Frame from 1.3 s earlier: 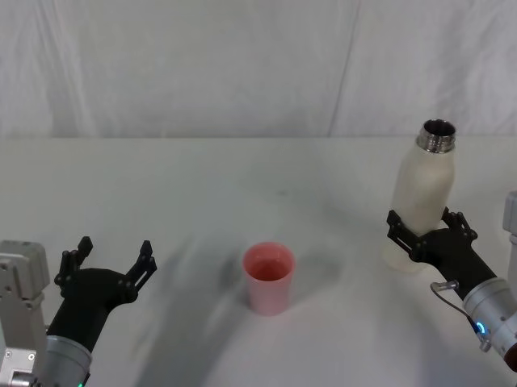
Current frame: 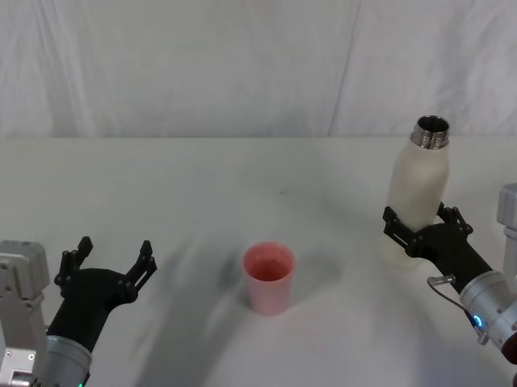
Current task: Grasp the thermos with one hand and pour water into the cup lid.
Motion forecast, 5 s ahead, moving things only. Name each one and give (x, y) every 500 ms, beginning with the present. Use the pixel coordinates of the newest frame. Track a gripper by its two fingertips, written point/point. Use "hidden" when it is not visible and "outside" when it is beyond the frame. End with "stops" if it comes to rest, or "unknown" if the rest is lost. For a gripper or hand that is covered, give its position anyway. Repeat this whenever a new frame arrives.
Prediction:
robot's right gripper: (387, 206)/(430, 199) (387, 206)/(430, 199) (387, 206)/(430, 199) (386, 206)/(431, 199) (386, 206)/(431, 199) (386, 207)/(431, 199) (388, 210)/(432, 202) (389, 221)/(433, 212) (392, 237)/(436, 229) (406, 241)/(451, 233) (413, 238)/(462, 229)

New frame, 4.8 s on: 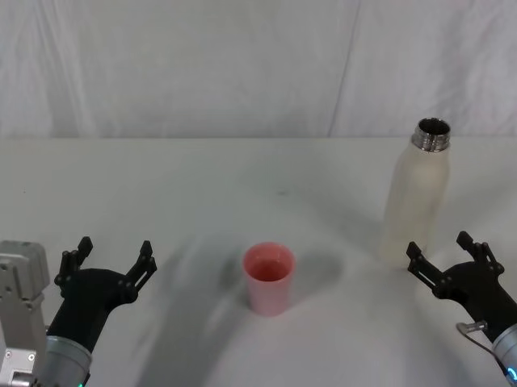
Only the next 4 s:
robot's right gripper: (412, 241)/(459, 233) (413, 237)/(463, 226) (408, 239)/(460, 226) (395, 244)/(447, 230) (393, 249)/(444, 235) (399, 245)/(451, 232) stops

